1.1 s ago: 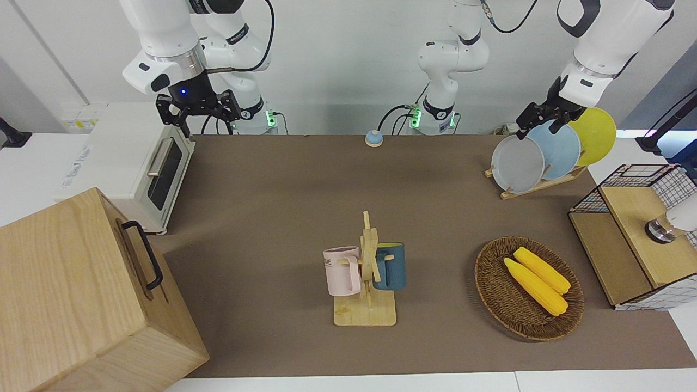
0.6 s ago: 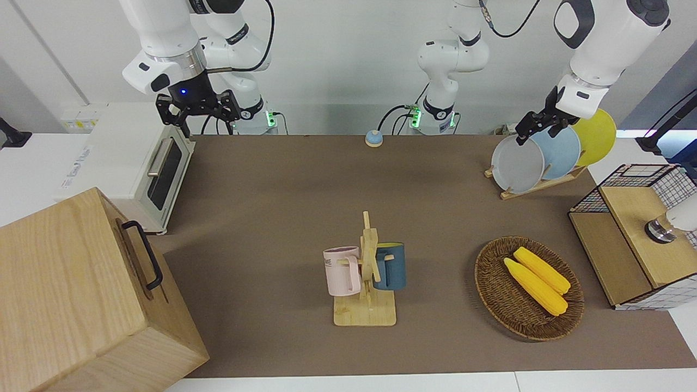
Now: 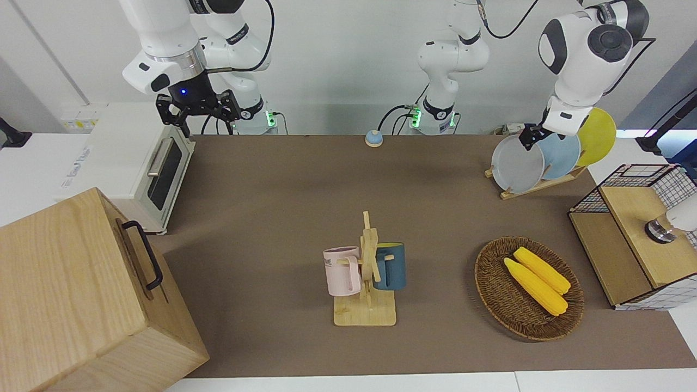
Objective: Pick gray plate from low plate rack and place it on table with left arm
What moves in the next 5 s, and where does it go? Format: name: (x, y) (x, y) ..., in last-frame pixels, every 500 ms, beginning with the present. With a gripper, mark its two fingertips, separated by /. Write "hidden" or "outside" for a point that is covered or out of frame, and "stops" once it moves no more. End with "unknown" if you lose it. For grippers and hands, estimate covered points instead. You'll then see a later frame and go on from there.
gray plate: (517, 164) (517, 164) (517, 164) (519, 163) (520, 159) (511, 150) (485, 169) (472, 178) (462, 181) (458, 186) (456, 189)
robot's left gripper: (528, 147)/(559, 136) (518, 148)/(547, 139) (526, 150)/(542, 145) (532, 150)/(535, 148) (540, 140)/(543, 139) (527, 133)/(530, 132) (503, 151)/(506, 151) (483, 166)/(486, 165) (476, 166)/(479, 165) (464, 168)/(479, 163) (462, 168)/(482, 161)

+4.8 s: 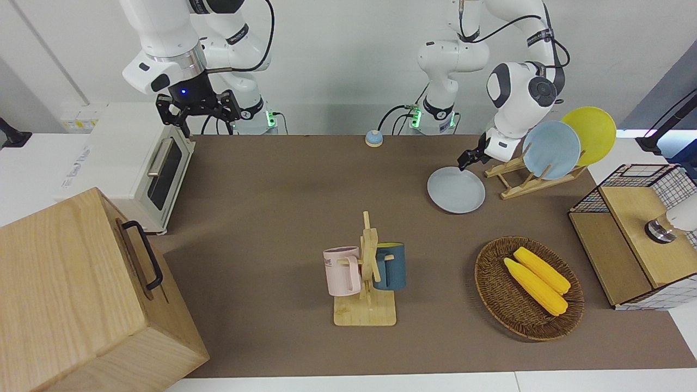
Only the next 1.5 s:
robot's left gripper: (462, 168)/(482, 161) (470, 168)/(494, 161) (498, 147)/(526, 139) (504, 132)/(535, 128)

